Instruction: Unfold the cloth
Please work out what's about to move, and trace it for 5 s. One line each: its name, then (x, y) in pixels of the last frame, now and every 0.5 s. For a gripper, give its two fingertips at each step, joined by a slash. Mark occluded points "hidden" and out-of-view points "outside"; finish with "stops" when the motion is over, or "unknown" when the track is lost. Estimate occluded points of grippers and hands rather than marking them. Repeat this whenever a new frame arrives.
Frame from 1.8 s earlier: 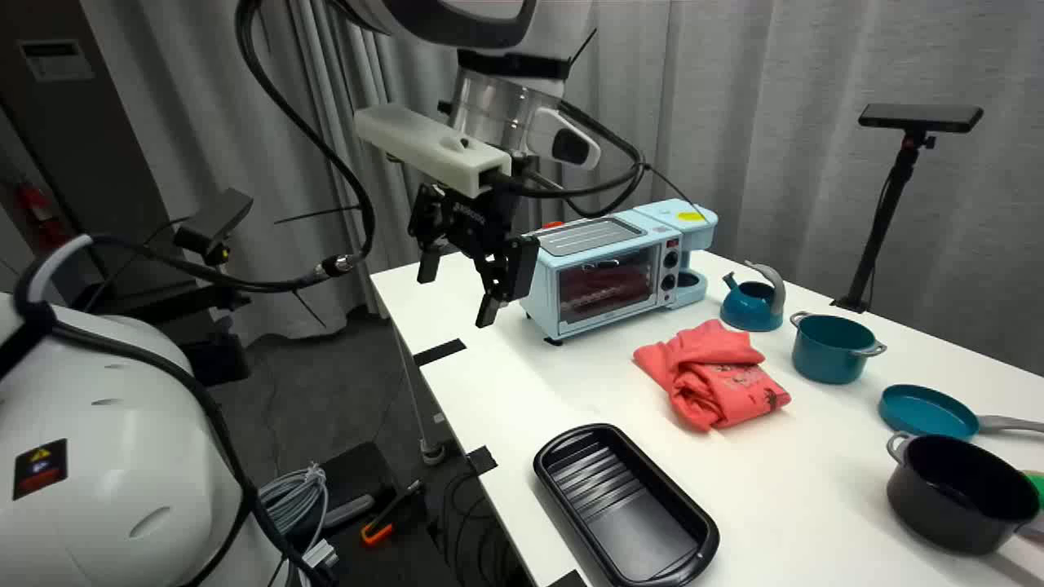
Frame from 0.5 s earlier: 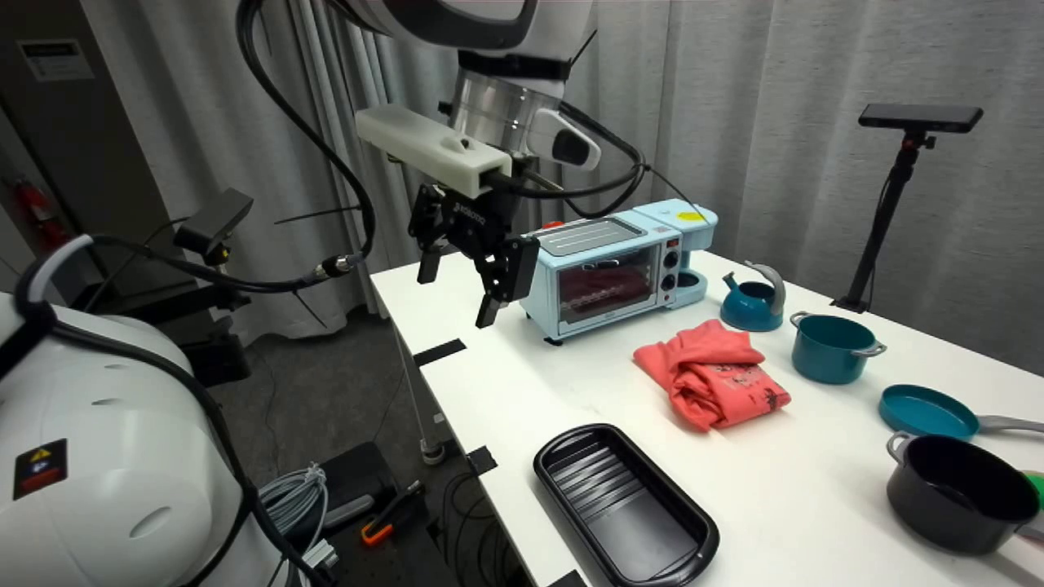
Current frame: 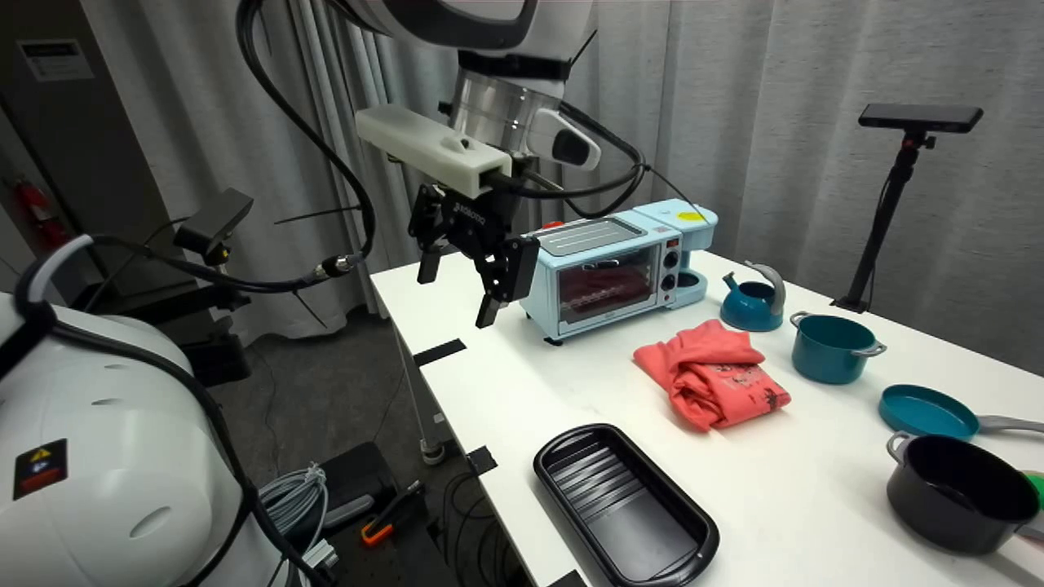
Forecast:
gripper: (484, 324)/(431, 285) (484, 324)/(431, 285) (484, 324)/(431, 285) (484, 324)/(431, 285) (501, 317)/(447, 279) (576, 271)/(516, 242) (674, 241)/(606, 224) (707, 243)/(639, 227) (707, 242)/(639, 227) (731, 253)/(670, 237) (746, 288)/(694, 267)

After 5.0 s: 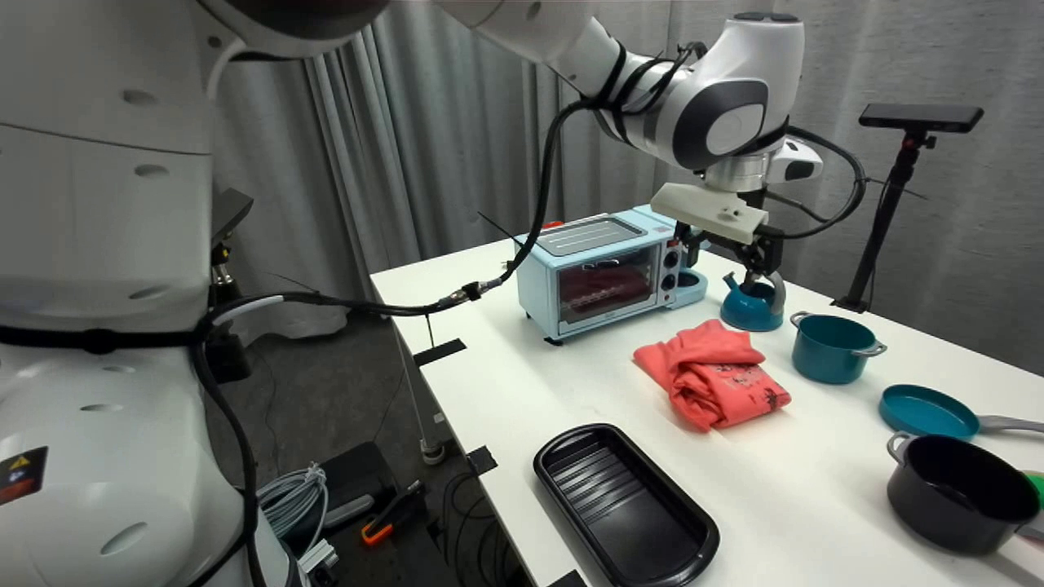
red cloth: (711, 375) (711, 375) (711, 375) (711, 375) (711, 375) (711, 375) (711, 377) (709, 379) (708, 377) (710, 363) (732, 353)
gripper: (746, 288)/(694, 267) (770, 314)/(723, 289) (769, 345)/(725, 320) (776, 354)/(730, 329) (779, 353)/(732, 327) (769, 350)/(722, 325) (732, 360)/(689, 336) (717, 377)/(684, 359) (708, 354)/(698, 349) (706, 308)/(702, 306) (760, 280)/(756, 279)

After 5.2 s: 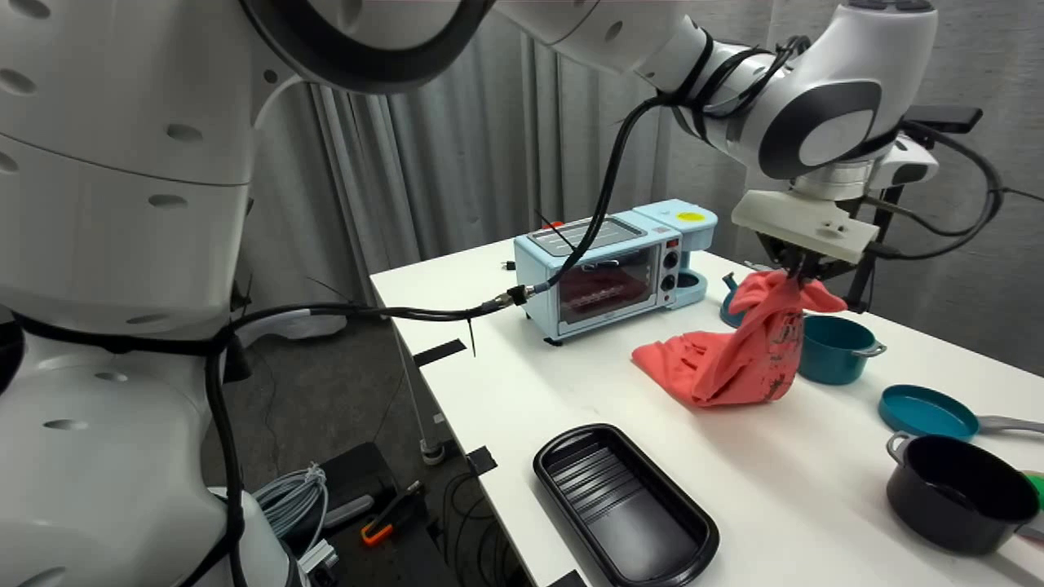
red cloth: (744, 351) (776, 410) (778, 419) stops
gripper: (796, 291)/(791, 289) (875, 380)/(855, 370) (897, 397)/(831, 365) (852, 353)/(784, 324) (795, 346)/(738, 320) (738, 369)/(689, 345) (704, 367)/(658, 348) (694, 367)/(650, 350) (695, 368)/(651, 352) (686, 366)/(662, 357) (675, 363)/(672, 362)

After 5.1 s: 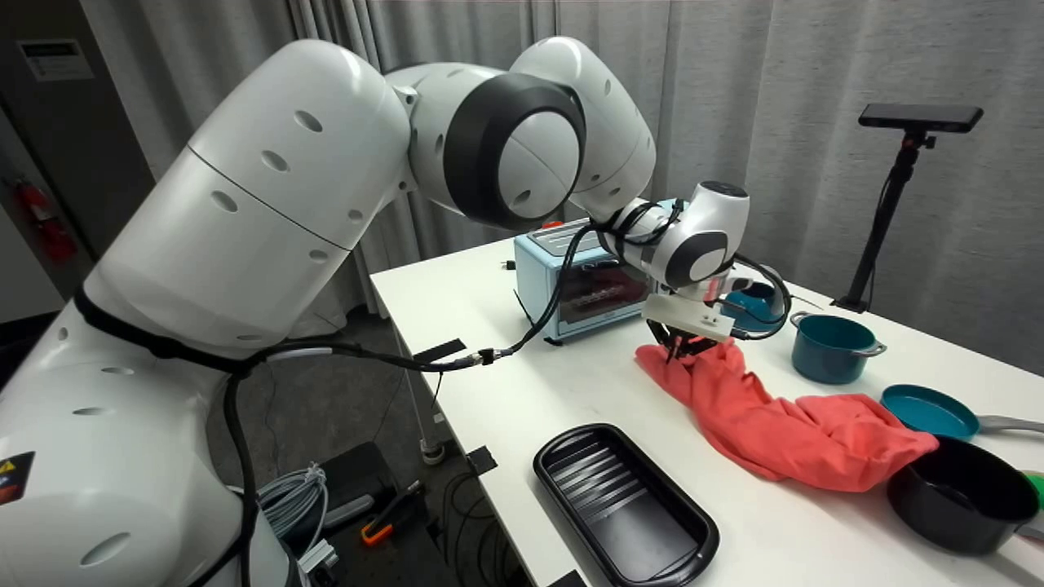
red cloth: (778, 419) (764, 409) (749, 404) (764, 406) (779, 407) (789, 413) (797, 422) stops
gripper: (674, 363)/(671, 362) (653, 354)/(650, 353) (642, 322)/(639, 320) (693, 289)/(690, 288) (771, 288)/(767, 286) (854, 336)/(849, 333) (897, 399)/(881, 388) (913, 407)/(857, 370) (902, 355)/(831, 315) (901, 302)/(821, 271) (895, 282)/(813, 257)

